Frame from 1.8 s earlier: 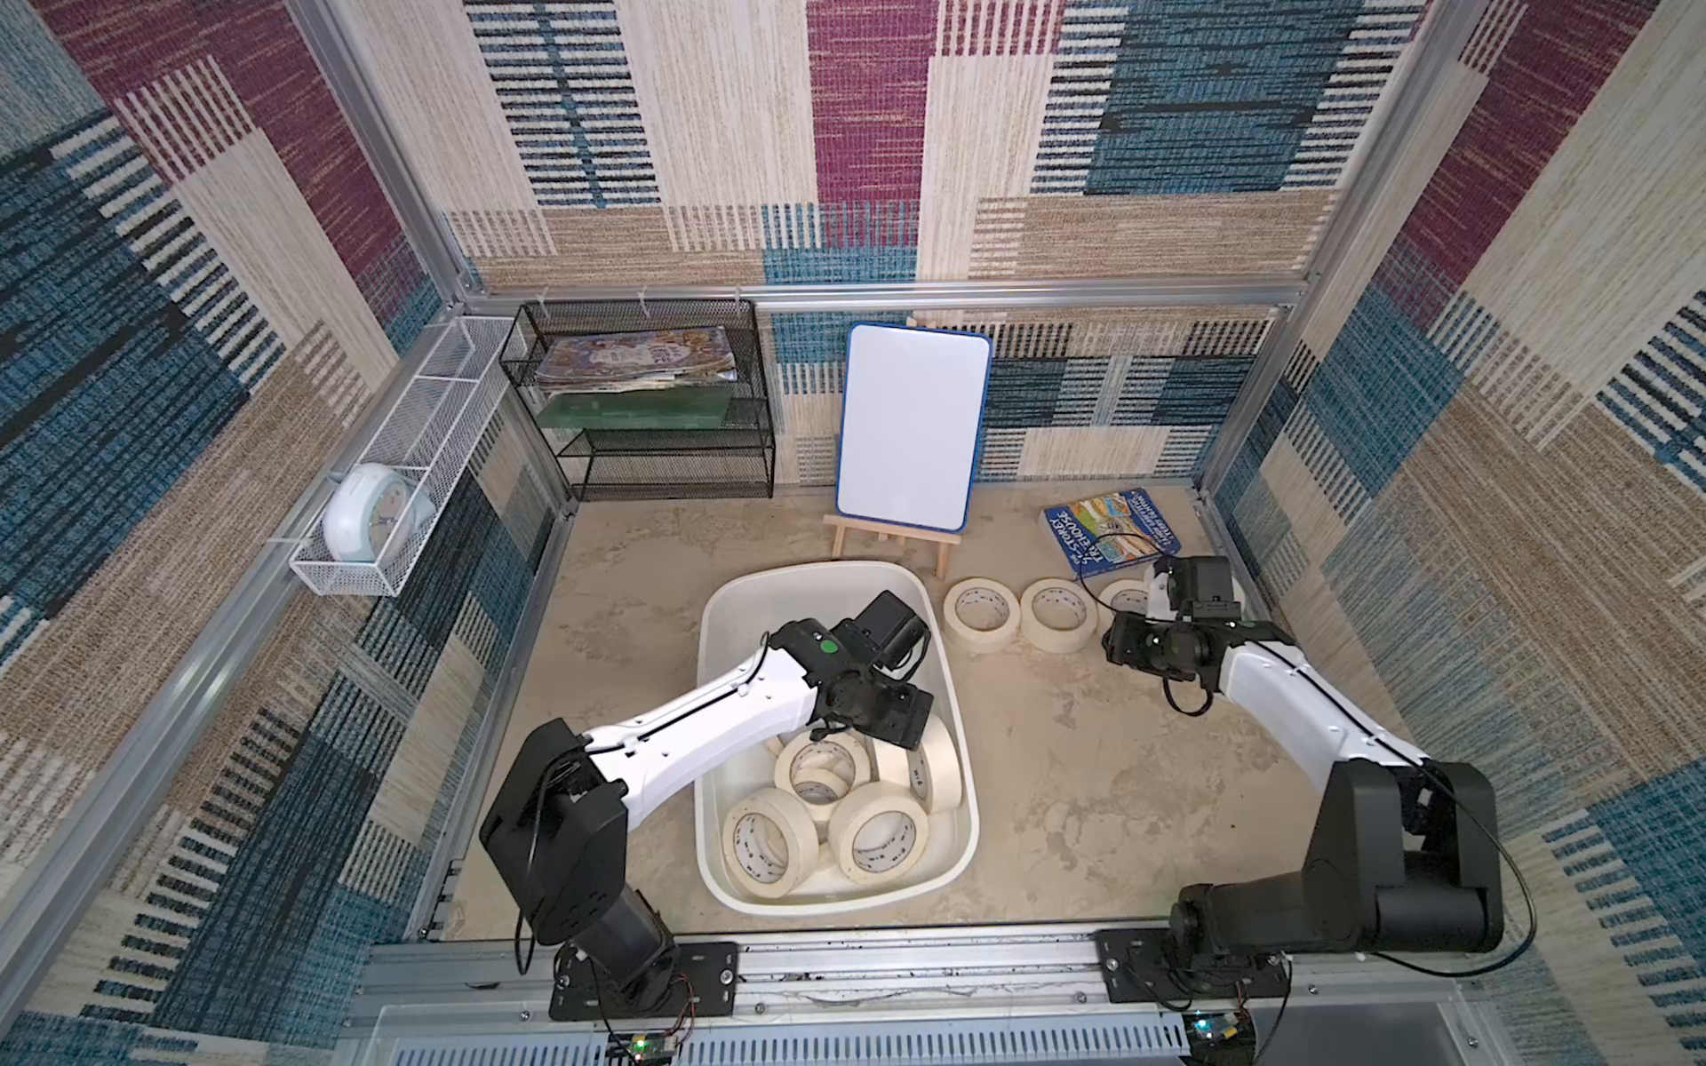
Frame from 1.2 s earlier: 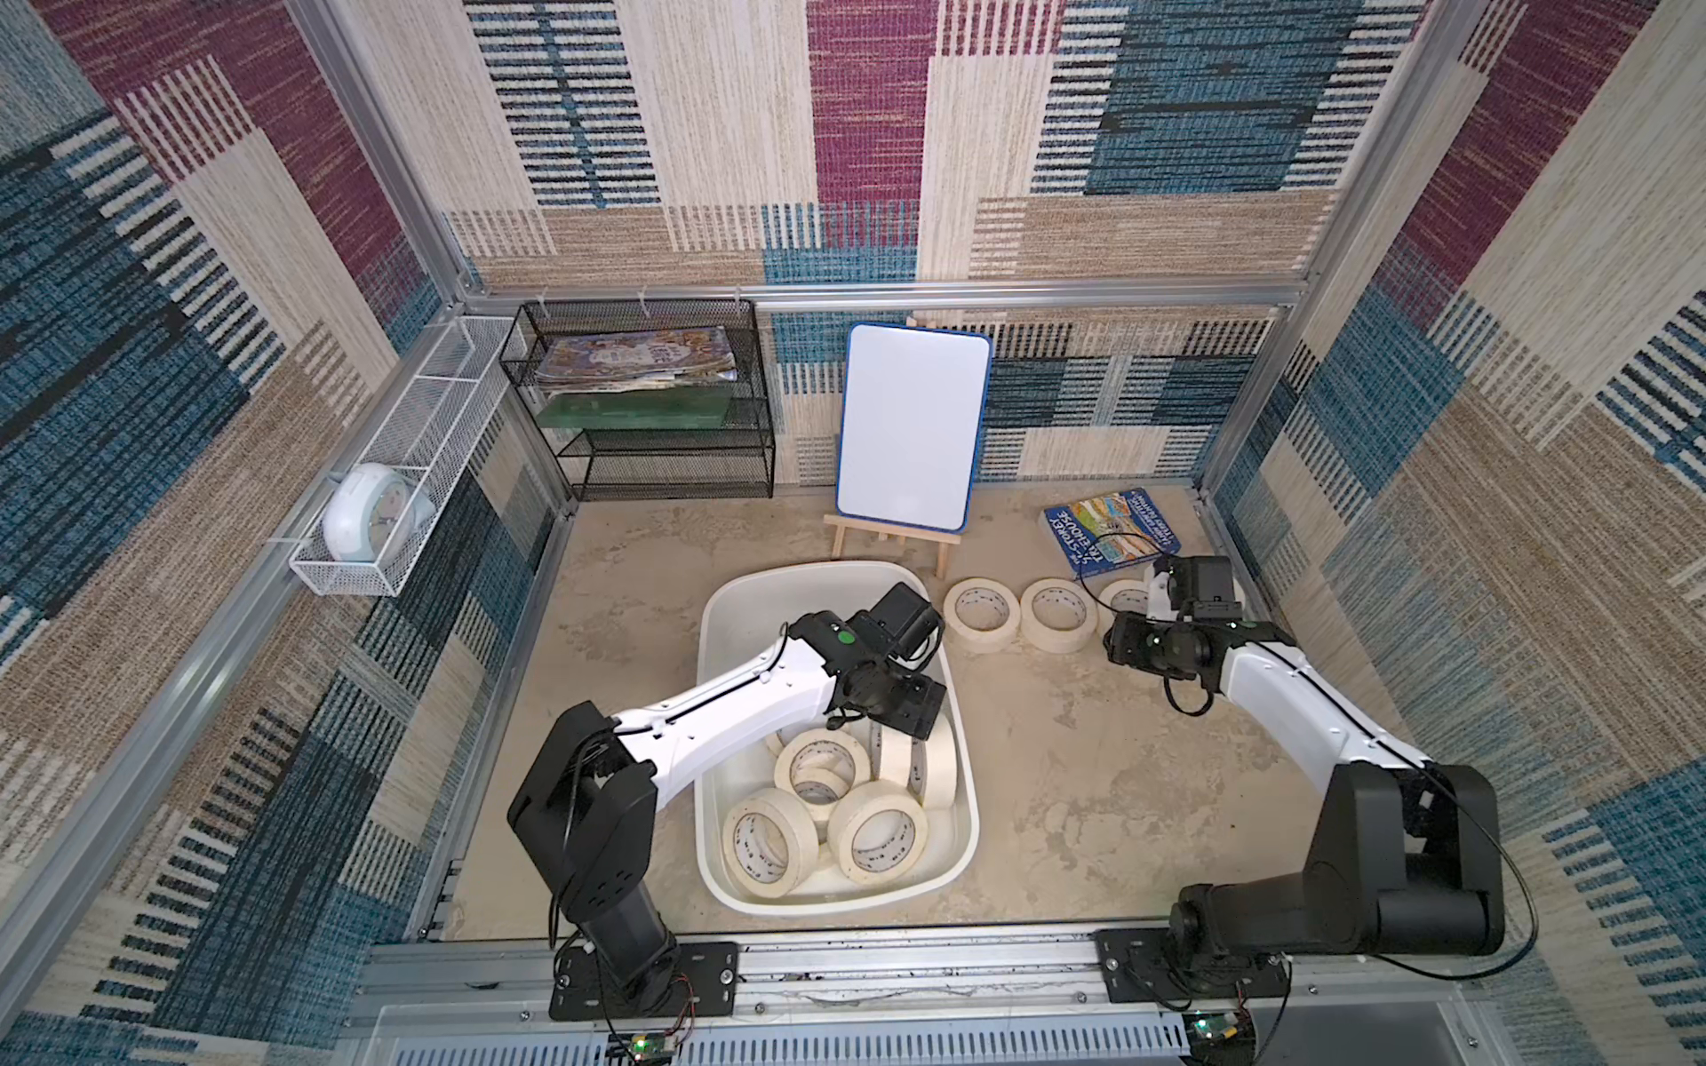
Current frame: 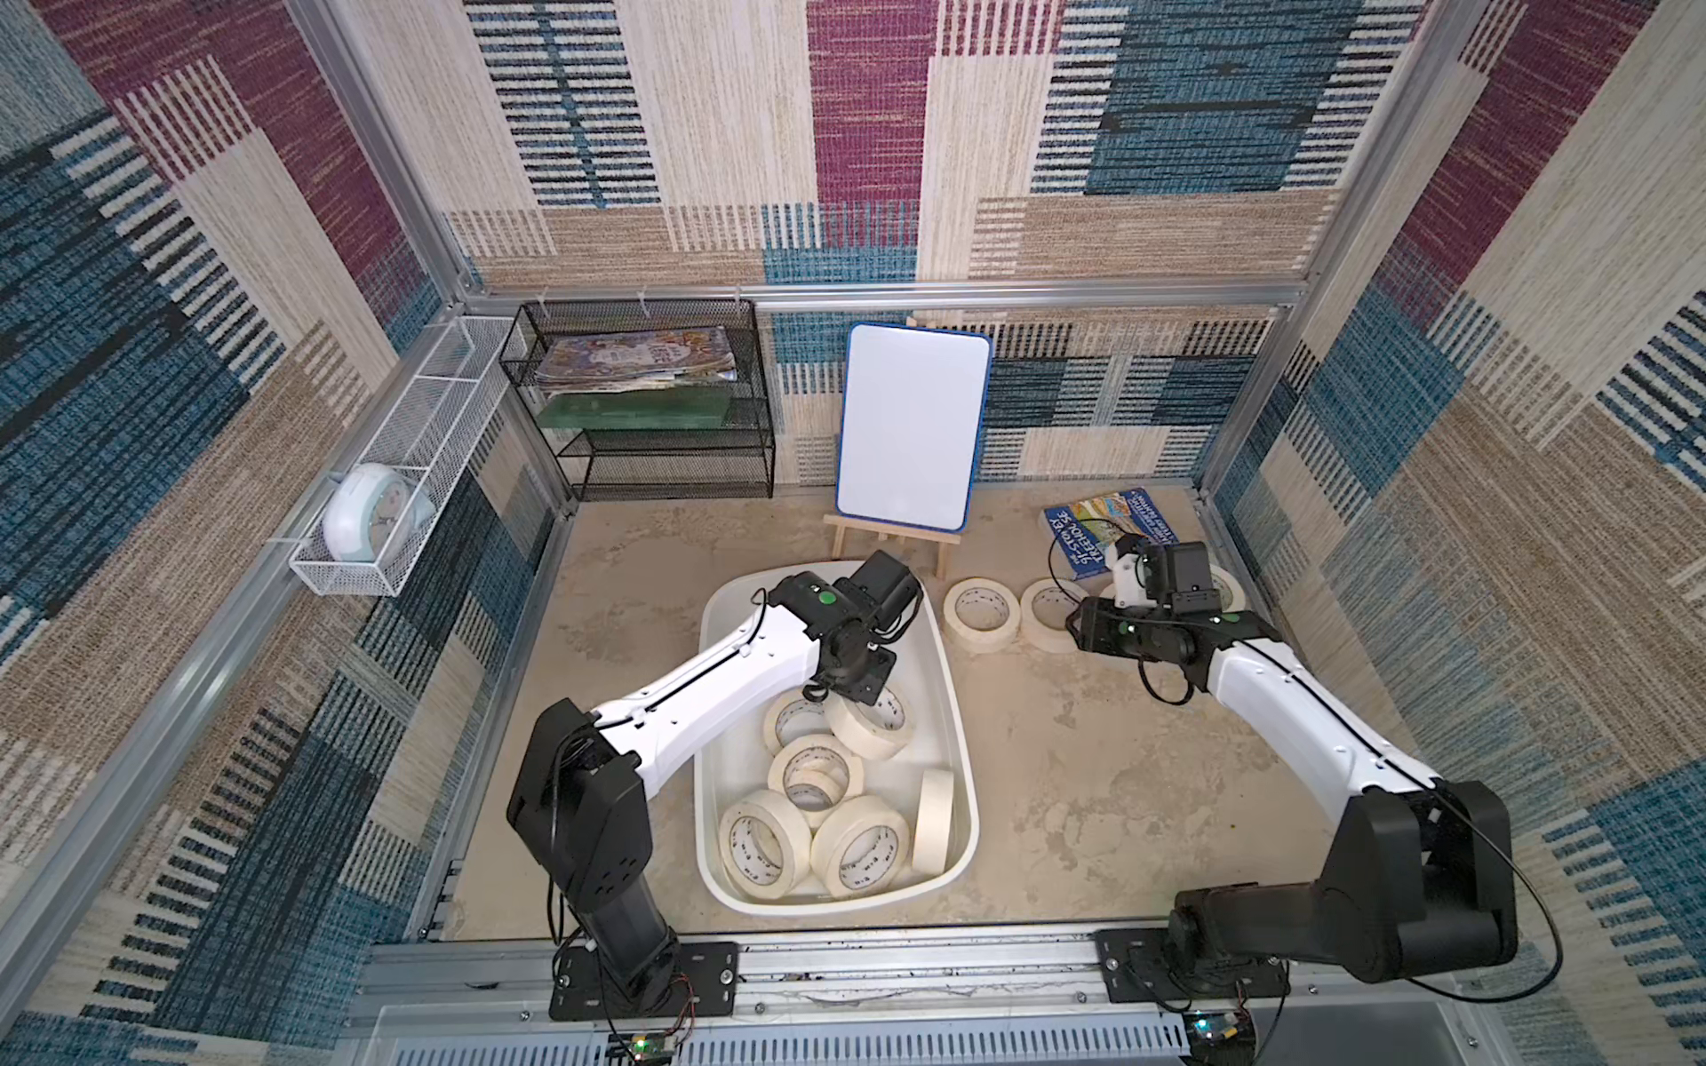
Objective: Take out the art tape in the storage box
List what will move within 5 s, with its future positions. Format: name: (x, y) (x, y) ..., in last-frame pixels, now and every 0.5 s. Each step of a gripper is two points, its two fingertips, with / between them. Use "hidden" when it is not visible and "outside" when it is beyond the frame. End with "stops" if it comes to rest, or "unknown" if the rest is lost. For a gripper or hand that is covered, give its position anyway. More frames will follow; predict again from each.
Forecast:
cream masking tape roll: (869, 714) (882, 666) (881, 661) (939, 659) (1065, 662) (1138, 668) (1149, 678) stops
cream masking tape roll: (861, 845) (861, 845) (861, 845) (861, 845) (861, 845) (861, 845) (861, 845) (861, 845) (861, 843) (866, 821) (865, 768)
robot's left gripper: (846, 675)/(858, 681) (850, 627)/(864, 632) (850, 615)/(864, 619) (823, 601)/(889, 624) (796, 614)/(865, 639) (798, 661)/(858, 690) (799, 682)/(857, 713) (809, 711)/(864, 752) (819, 797)/(866, 853) (838, 812)/(848, 824) (826, 732)/(837, 739)
robot's right gripper: (1066, 622)/(1098, 627) (933, 617)/(960, 615) (898, 633)/(909, 631) (929, 612)/(939, 611) (1106, 620)/(1118, 623) (1180, 691)/(1193, 696) (1186, 690)/(1198, 696) (1160, 651)/(1196, 667) (1110, 639)/(1146, 650) (1099, 623)/(1130, 630) (1006, 619)/(1034, 617)

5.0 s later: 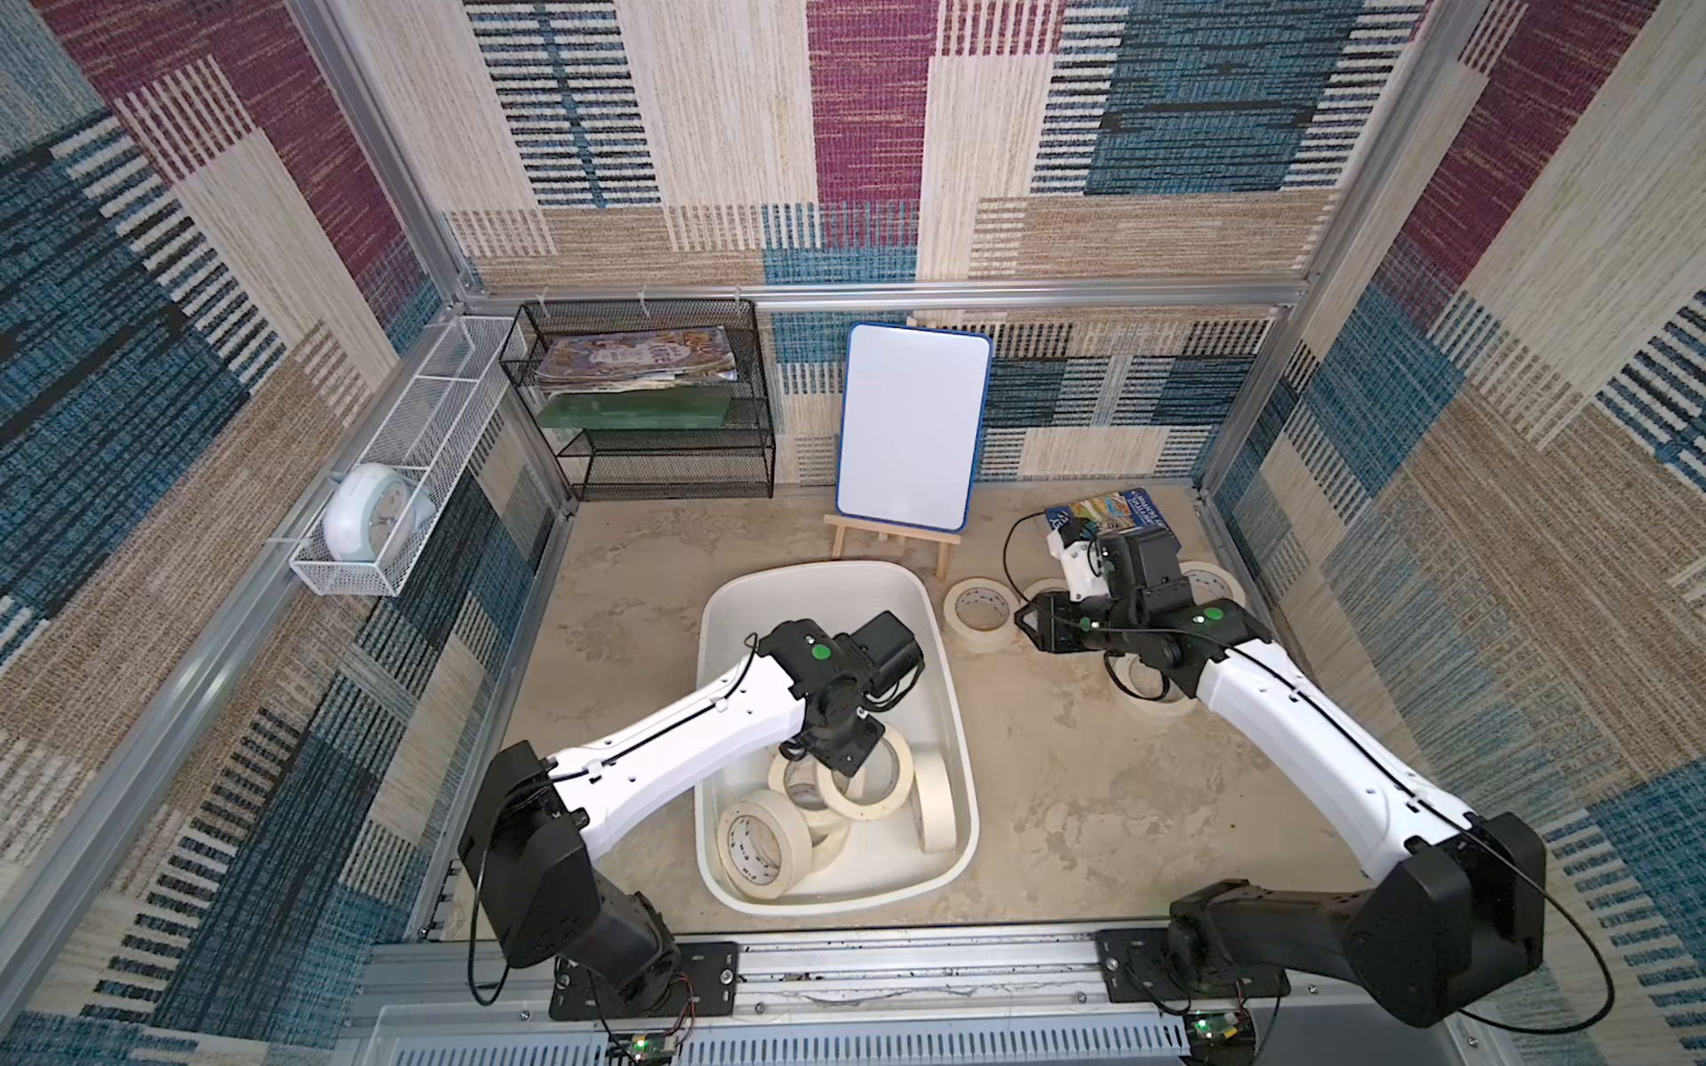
cream masking tape roll: (864, 773) (880, 695) (880, 667) (891, 634) (996, 620) (1063, 662) (1072, 682) stops
cream masking tape roll: (936, 797) (928, 777) (925, 770) (927, 776) (929, 787) (932, 799) (935, 807) (938, 813) (932, 811) (896, 782) (865, 686)
robot's left gripper: (828, 741)/(838, 749) (845, 653)/(857, 660) (847, 638)/(859, 645) (836, 619)/(874, 639) (797, 617)/(867, 652) (851, 694)/(907, 729) (874, 736)/(926, 771) (906, 772)/(960, 807) (903, 795)/(959, 832) (889, 773)/(915, 788) (834, 679)/(861, 681)
robot's right gripper: (1014, 619)/(1043, 617) (917, 638)/(946, 629) (902, 642)/(916, 638) (903, 629)/(916, 625) (1011, 591)/(1025, 592) (1100, 674)/(1114, 677) (1099, 682)/(1113, 686) (1096, 653)/(1123, 661) (1090, 647)/(1116, 653) (1058, 647)/(1080, 650) (963, 641)/(982, 638)

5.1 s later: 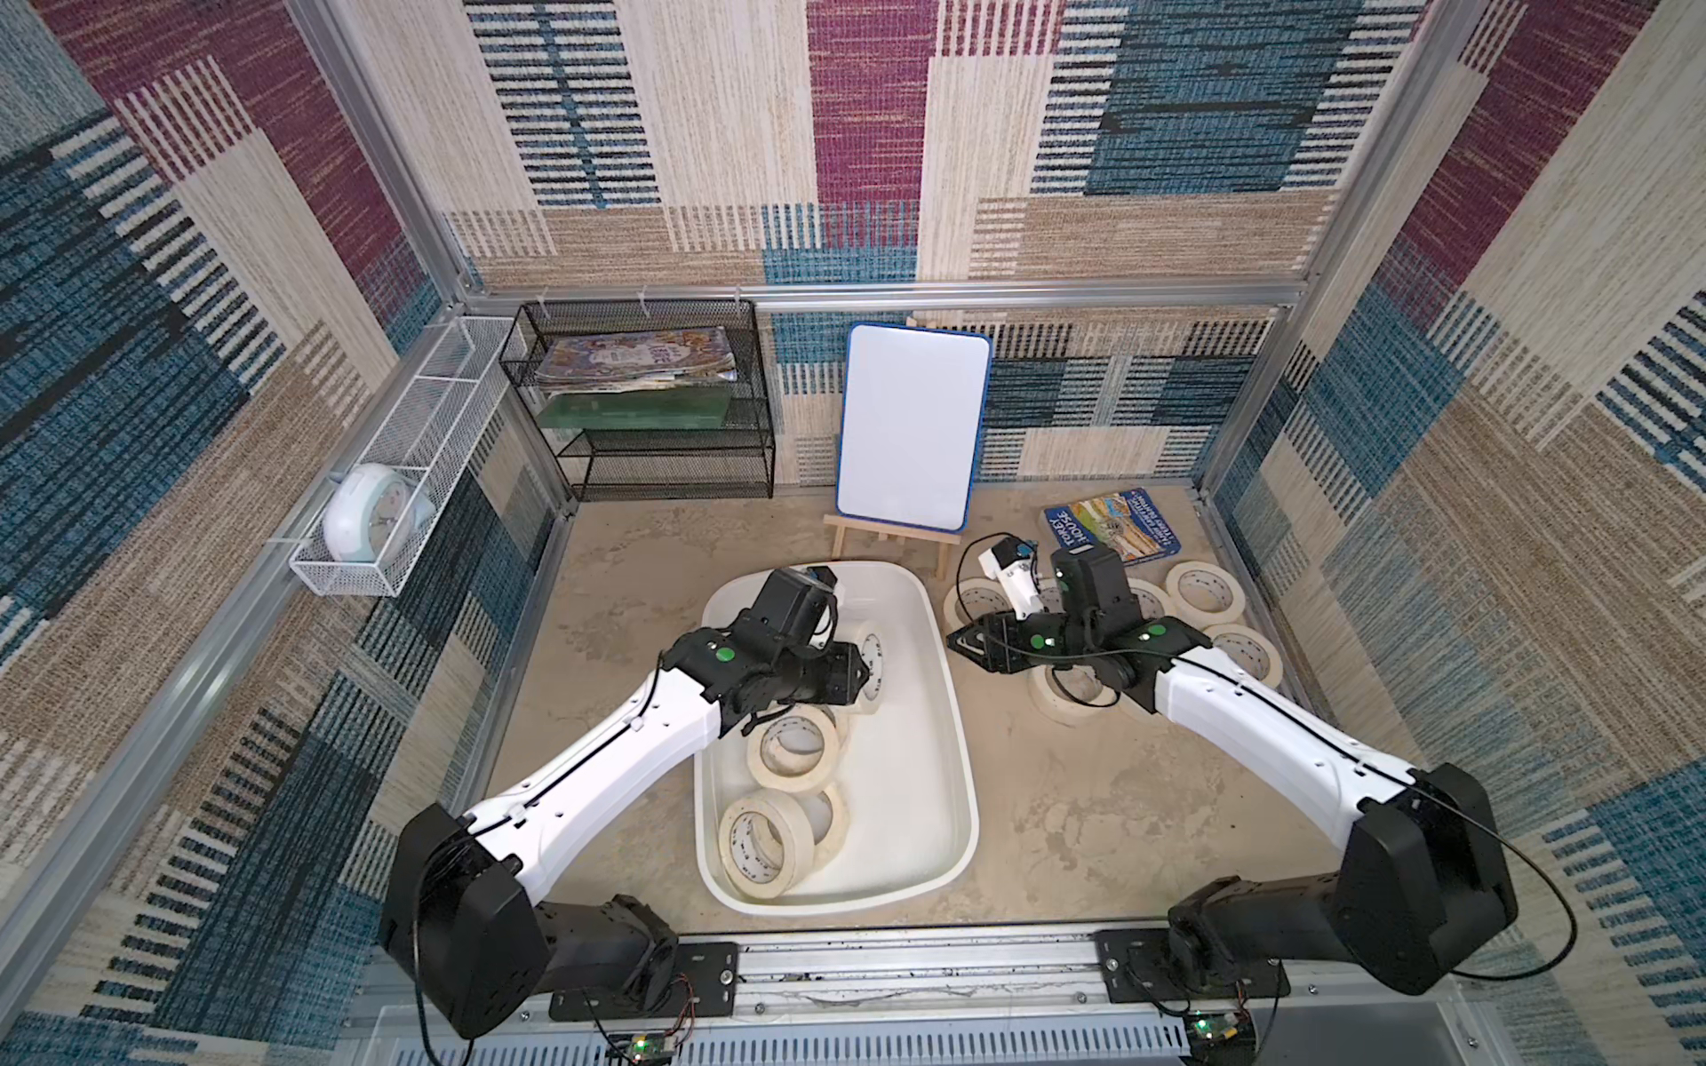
cream masking tape roll: (858, 666) (882, 640) (885, 637) (928, 605) (1016, 656) (992, 674) stops
cream masking tape roll: (792, 746) (792, 746) (792, 746) (792, 746) (792, 746) (792, 746) (792, 746) (793, 745) (801, 728) (817, 684) (824, 677)
robot's left gripper: (840, 673)/(866, 674) (862, 654)/(885, 651) (865, 647)/(888, 644) (818, 636)/(882, 639) (740, 694)/(798, 690) (717, 718)/(775, 715) (717, 720)/(768, 718) (730, 734)/(774, 733) (761, 728)/(772, 728) (782, 678)/(797, 679) (786, 664)/(803, 665)
robot's right gripper: (947, 640)/(964, 637) (903, 635)/(923, 629) (906, 628)/(911, 627) (958, 601)/(967, 600) (1046, 654)/(1058, 653) (1021, 667)/(1031, 664) (1015, 677)/(1025, 675) (1005, 645)/(1037, 639) (945, 658)/(975, 649) (837, 657)/(870, 642) (847, 658)/(857, 653)

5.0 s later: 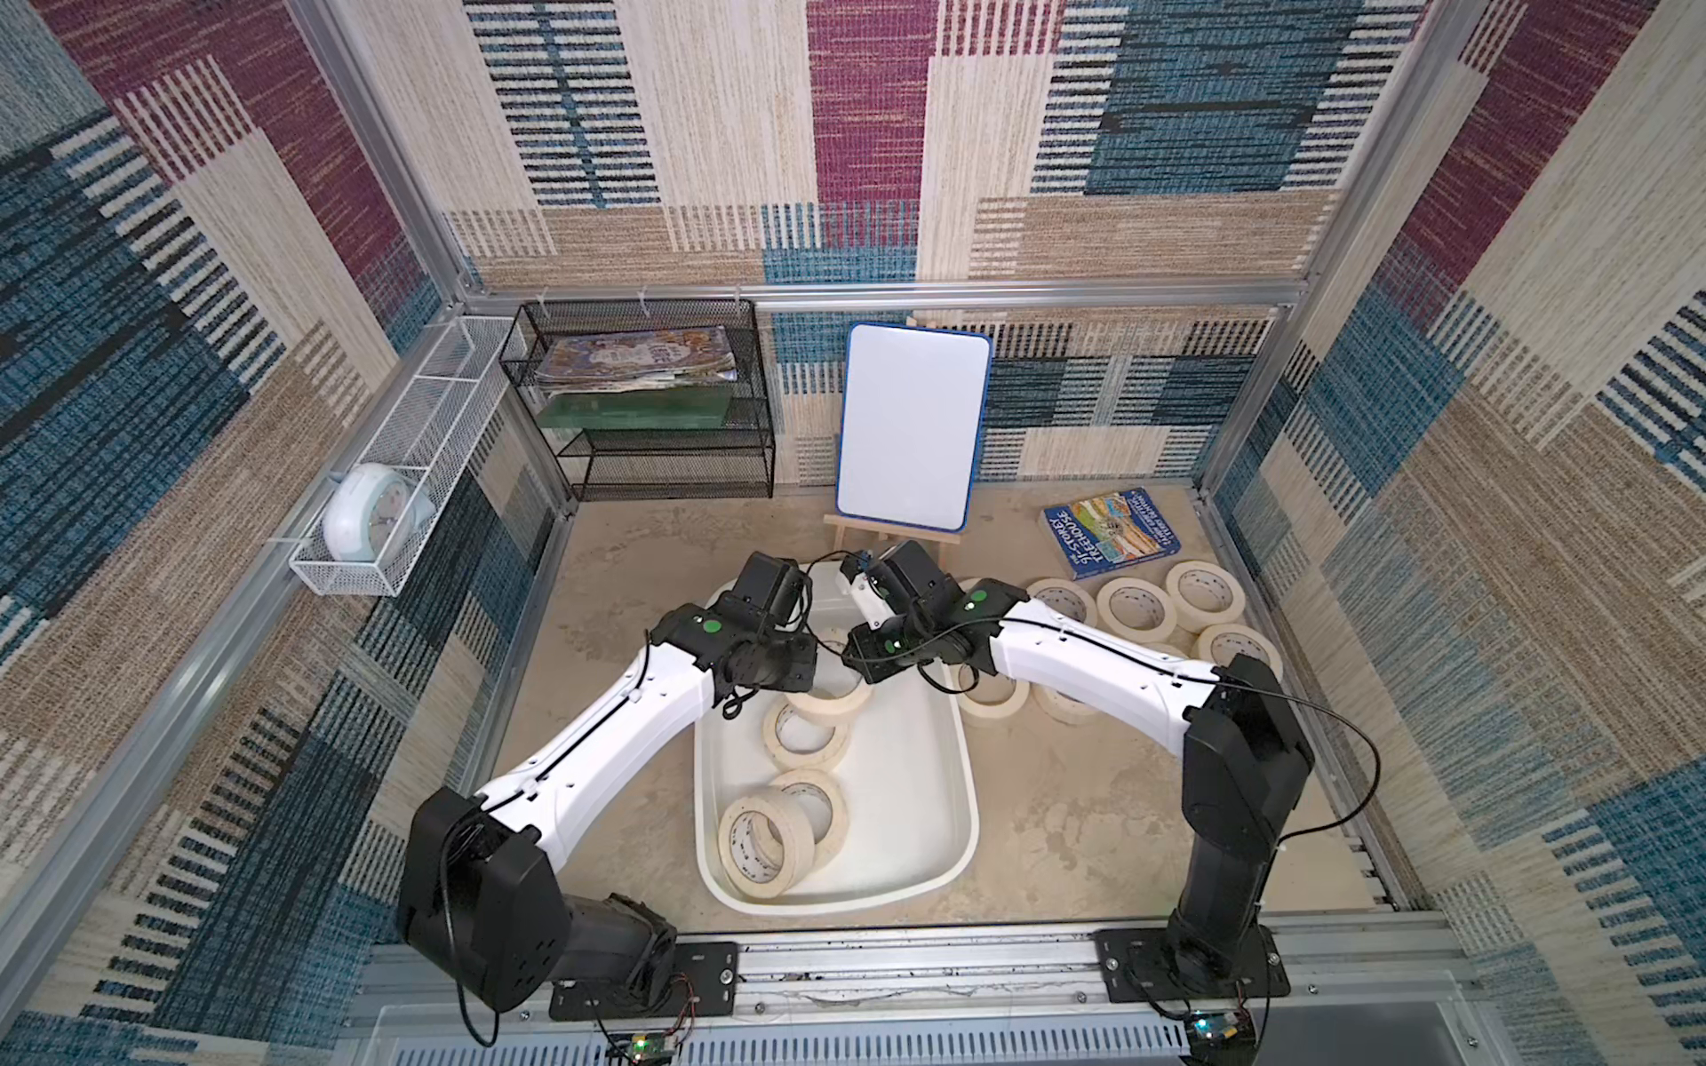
cream masking tape roll: (824, 677) (893, 656) (1101, 669) (1224, 706) (1271, 730) (1266, 741) stops
cream masking tape roll: (805, 728) (805, 728) (805, 728) (805, 728) (805, 728) (805, 728) (805, 728) (805, 728) (806, 728) (808, 728) (818, 680)
robot's left gripper: (786, 664)/(803, 665) (742, 652)/(814, 656) (747, 678)/(814, 681) (748, 689)/(813, 694) (749, 690)/(814, 697) (755, 689)/(819, 696) (755, 692)/(822, 698) (762, 698)/(828, 707) (750, 714)/(814, 719) (762, 728)/(785, 727) (781, 679)/(795, 679)
robot's right gripper: (847, 658)/(857, 653) (912, 645)/(926, 641) (1131, 676)/(1147, 682) (1251, 726)/(1264, 739) (1299, 755)/(1309, 771) (1296, 764)/(1307, 779) (1292, 746)/(1318, 782) (1217, 639)/(1271, 687) (1067, 615)/(1131, 627) (988, 650)/(1049, 637) (872, 659)/(926, 632)

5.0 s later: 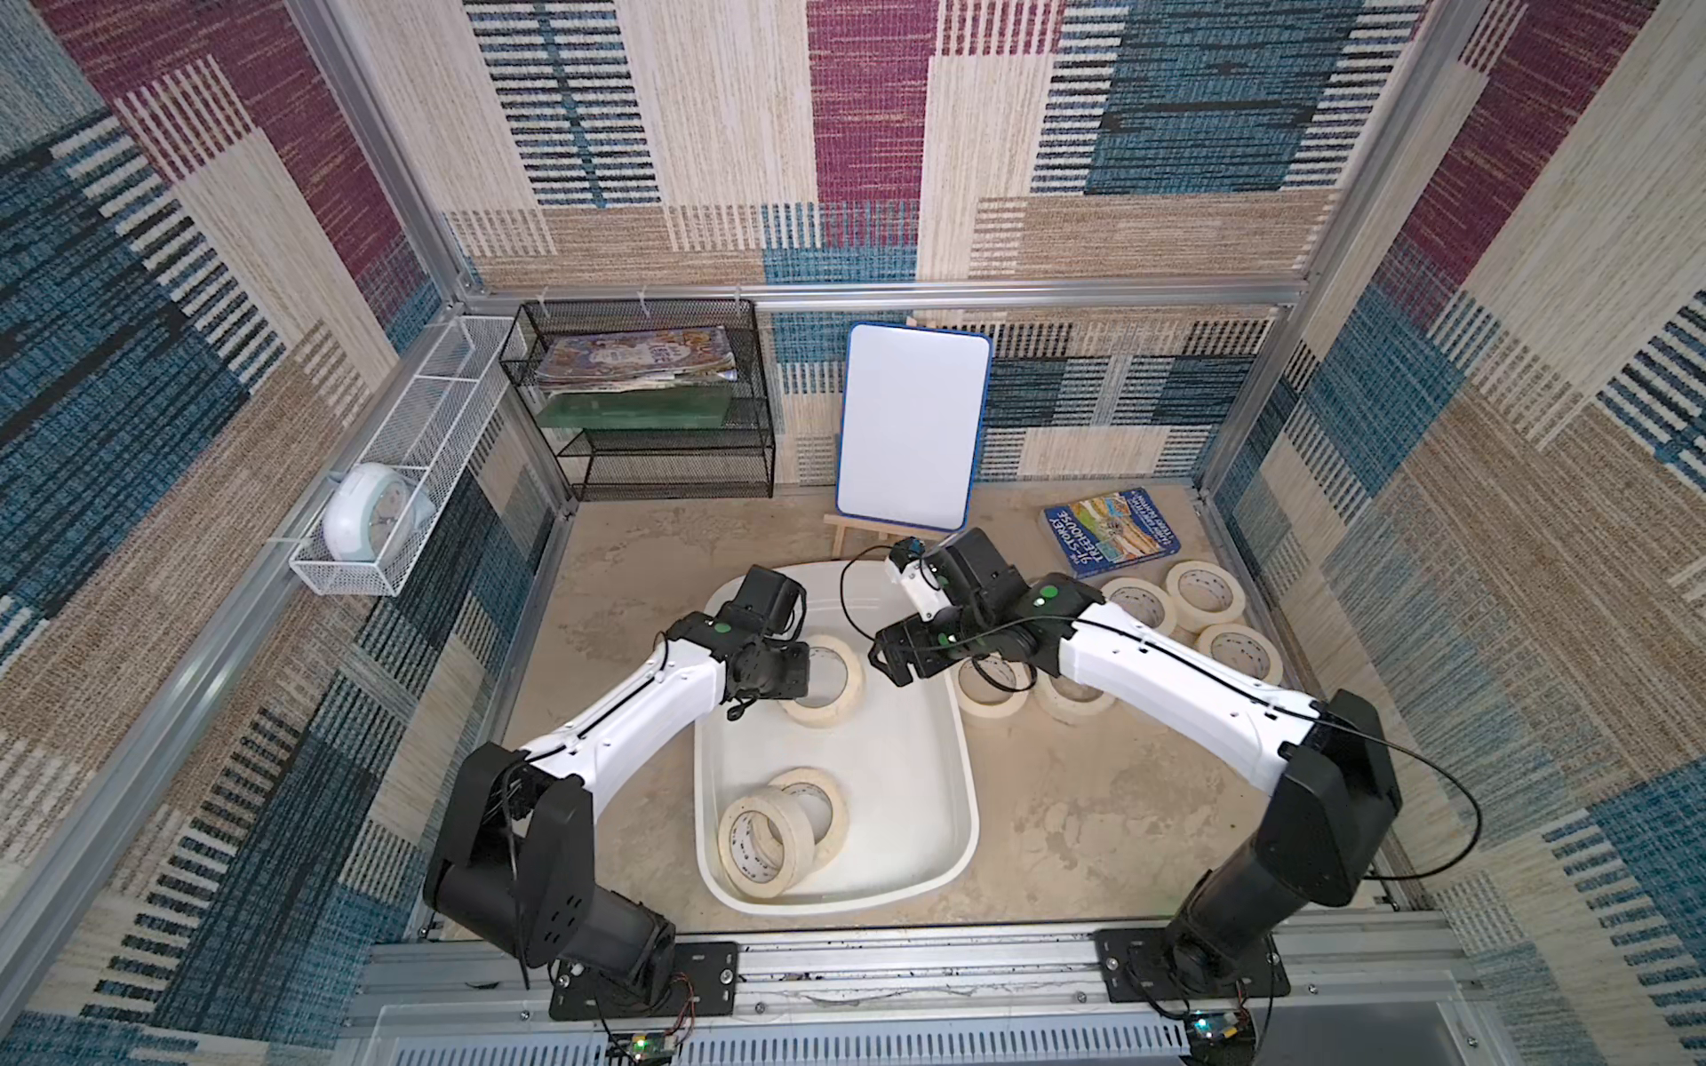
cream masking tape roll: (818, 680) (832, 685) (856, 665) (1014, 685) (1136, 730) (1130, 725) (1069, 722) (1020, 747) stops
robot's left gripper: (781, 679)/(795, 679) (794, 673)/(809, 674) (776, 662)/(829, 664) (751, 663)/(822, 669) (762, 654)/(832, 662) (774, 655)/(842, 664) (776, 656)/(843, 666) (756, 665)/(827, 674) (745, 671)/(816, 679) (671, 695)/(743, 686) (695, 724)/(735, 716)
robot's right gripper: (872, 659)/(926, 632) (848, 656)/(871, 644) (873, 644)/(884, 639) (1057, 646)/(1072, 647) (1167, 741)/(1182, 750) (1161, 740)/(1175, 749) (1100, 729)/(1115, 734) (1043, 757)/(1057, 759) (1016, 712)/(1057, 718) (854, 743)/(891, 724) (818, 802)/(852, 775)

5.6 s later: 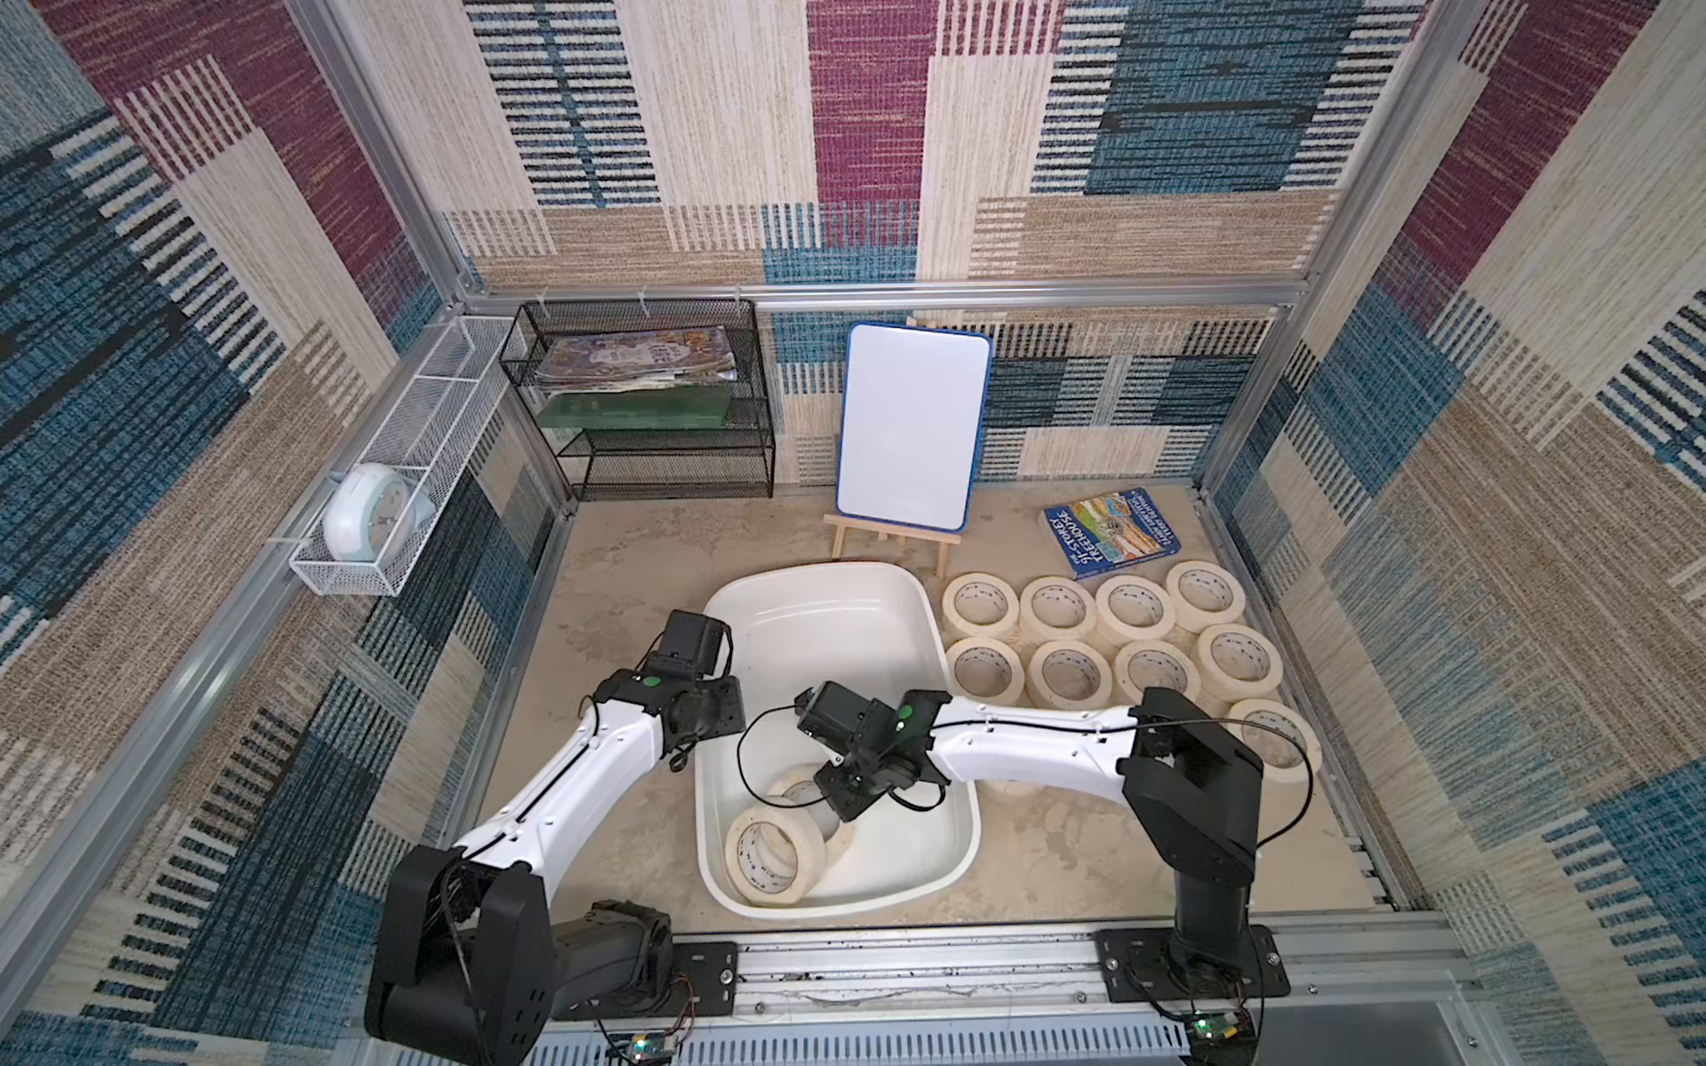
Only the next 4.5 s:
cream masking tape roll: (808, 813) (940, 755) (1095, 724) (1110, 770) stops
cream masking tape roll: (773, 853) (779, 845) (788, 839) (792, 837) (792, 837) (790, 838) (787, 839) (789, 839) (786, 823) (816, 778)
robot's right gripper: (835, 794)/(841, 790) (905, 732)/(916, 727) (1153, 735)/(1168, 739) (1150, 786)/(1164, 791) (1115, 763)/(1153, 777) (981, 707)/(1017, 702) (833, 800)/(859, 766) (813, 870)/(841, 803) (789, 834)/(810, 790) (843, 763)/(859, 743)

